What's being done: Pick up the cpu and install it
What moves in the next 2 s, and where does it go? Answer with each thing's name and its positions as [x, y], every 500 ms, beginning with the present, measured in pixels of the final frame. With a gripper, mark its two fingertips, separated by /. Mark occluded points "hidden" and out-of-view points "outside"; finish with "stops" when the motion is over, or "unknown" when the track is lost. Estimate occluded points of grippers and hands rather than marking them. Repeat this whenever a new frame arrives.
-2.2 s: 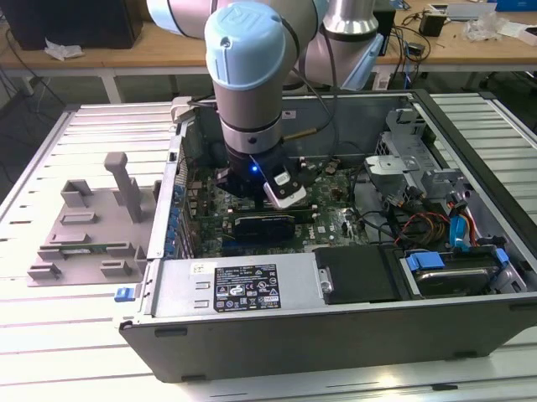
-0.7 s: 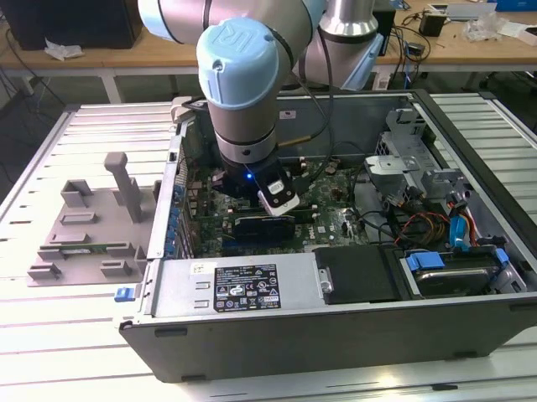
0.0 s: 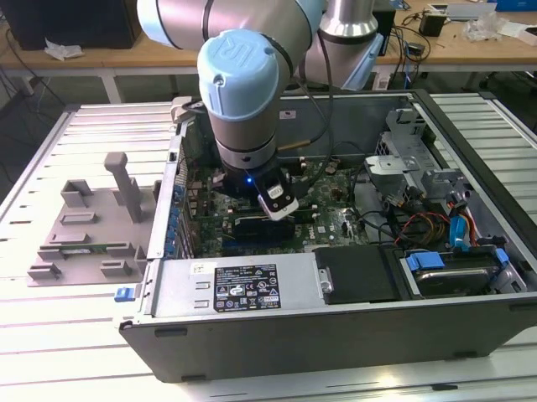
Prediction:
gripper: [255, 202]/[255, 202] [255, 202]/[255, 202] [255, 194]/[255, 194] [257, 199]/[256, 199] [275, 190]/[275, 190]

